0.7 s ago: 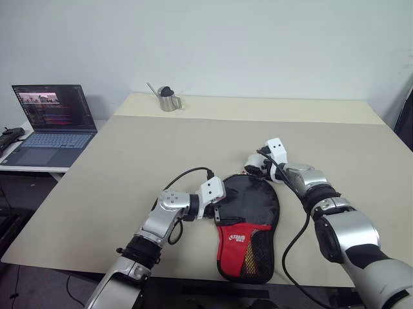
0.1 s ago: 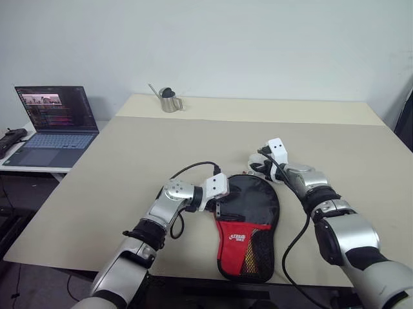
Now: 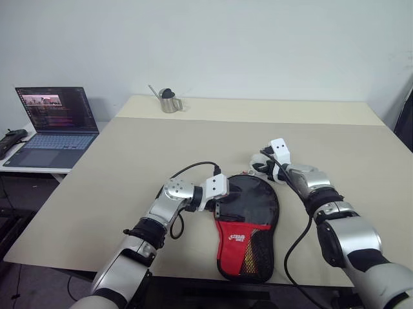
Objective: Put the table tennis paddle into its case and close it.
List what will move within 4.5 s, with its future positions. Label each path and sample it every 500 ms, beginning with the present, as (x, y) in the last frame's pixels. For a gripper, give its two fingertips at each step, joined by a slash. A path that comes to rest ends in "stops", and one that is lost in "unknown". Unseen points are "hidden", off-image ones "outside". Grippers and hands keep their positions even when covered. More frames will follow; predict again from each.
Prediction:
black and red paddle case: (247, 227) (251, 229) (255, 231) (259, 233) (261, 235) (262, 236) (262, 236) (260, 236) (254, 234) (253, 233)
white plush zipper charm: (261, 165) (280, 195) (299, 226) (316, 257) (307, 285) (294, 308) (280, 307) (270, 307) (266, 307) (260, 301)
left gripper: (242, 190)/(245, 218) (246, 193)/(249, 221) (251, 196)/(253, 224) (256, 200)/(256, 227) (258, 202)/(259, 229) (260, 203)/(261, 231) (263, 203)/(264, 231) (263, 202)/(265, 231) (243, 199)/(247, 228) (211, 183)/(222, 207)
right gripper: (257, 159)/(252, 165) (277, 190)/(271, 197) (296, 221)/(290, 229) (313, 252)/(307, 263) (305, 280)/(298, 288) (292, 303)/(286, 308) (289, 294)/(282, 308) (286, 253)/(275, 276) (278, 195)/(266, 217) (288, 173)/(276, 191)

